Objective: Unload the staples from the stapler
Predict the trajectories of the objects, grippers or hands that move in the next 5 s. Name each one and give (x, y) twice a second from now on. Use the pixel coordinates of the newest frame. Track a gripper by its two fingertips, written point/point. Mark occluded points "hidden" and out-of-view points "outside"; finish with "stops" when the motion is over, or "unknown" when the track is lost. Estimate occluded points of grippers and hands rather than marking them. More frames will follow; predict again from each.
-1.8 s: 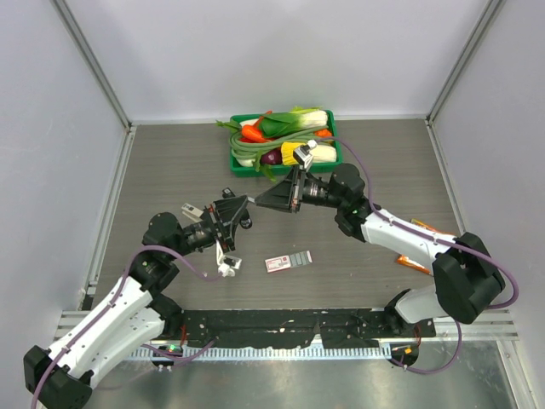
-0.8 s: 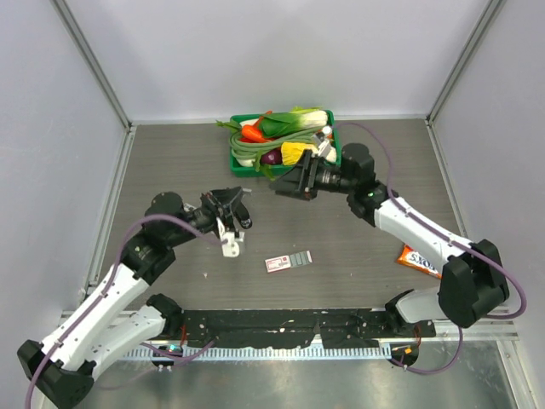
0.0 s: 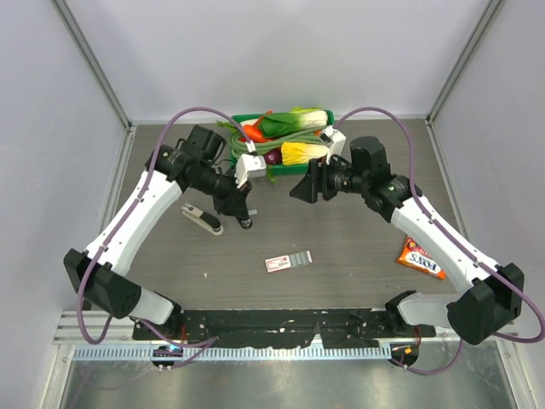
silver strip of staples: (252, 212) (263, 216) (264, 220) (266, 224) (267, 228) (267, 228) (267, 228) hidden hidden hidden hidden
robot's left gripper: (248, 213)/(249, 216) (260, 215)/(259, 218) (264, 226)/(263, 229) (265, 226)/(264, 230) (265, 227)/(264, 231) (265, 227)/(264, 230) (269, 214)/(262, 238) (246, 197)/(248, 218) (237, 218)/(243, 233) (235, 222)/(245, 237) (234, 223)/(245, 237)
robot's right gripper: (291, 194)/(303, 188) (273, 225)/(280, 211) (270, 226)/(278, 211) (267, 229)/(272, 218) (265, 233)/(269, 221) (266, 229)/(268, 225) (268, 230)/(270, 226) (290, 237)/(293, 234) (305, 247)/(309, 246) (302, 252)/(306, 251) (302, 254)/(306, 253)

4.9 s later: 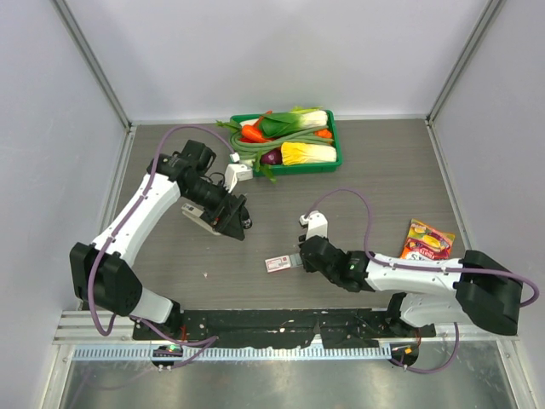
robot's left gripper: (234, 223)/(245, 237) (234, 223)/(245, 237) (234, 223)/(245, 238) (235, 224)/(245, 239) (235, 224)/(244, 239) (235, 226)/(244, 240) (239, 228)/(250, 243) (248, 245)/(257, 261) (252, 252)/(259, 267) (258, 248)/(264, 261) (259, 248)/(264, 261)
robot's right gripper: (302, 254)/(306, 252) (302, 255)/(305, 253) (303, 256)/(307, 255) (302, 255)/(306, 253) (301, 256)/(307, 254) (302, 256)/(309, 253) (309, 240)/(313, 239) (312, 252)/(317, 251) (307, 257)/(310, 256) (305, 257)/(308, 257) (303, 258)/(305, 257)

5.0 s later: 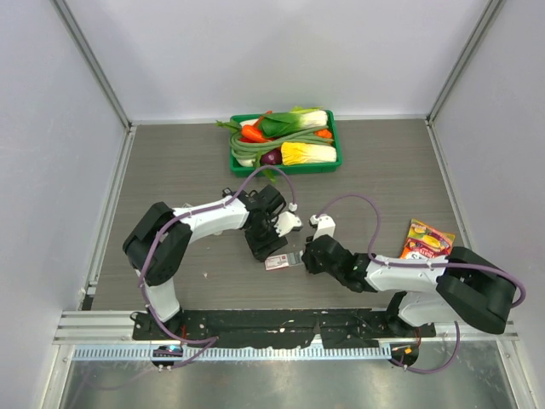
red and white staple box: (284, 260) (279, 261) (275, 261) stops
robot's right gripper: (303, 258)/(305, 257) (293, 258)/(295, 258) (287, 259)/(289, 258) (291, 262)/(298, 260) (291, 261)/(300, 259) (286, 262)/(295, 259) (283, 261)/(293, 258) (287, 261)/(292, 259) (286, 260)/(292, 258) (294, 260)/(296, 260) (292, 259)/(298, 257)

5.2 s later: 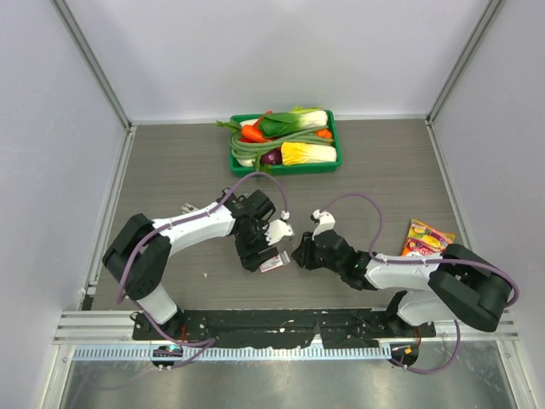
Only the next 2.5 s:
robot's left gripper: (250, 253)/(255, 270) (253, 251)/(258, 267) (254, 250)/(259, 266) (254, 249)/(260, 265) (255, 248)/(261, 262) (257, 245)/(263, 262)
robot's right gripper: (292, 255)/(297, 254) (288, 259)/(292, 258) (286, 258)/(288, 258) (285, 259)/(286, 259) (283, 262)/(284, 262) (283, 257)/(295, 253)

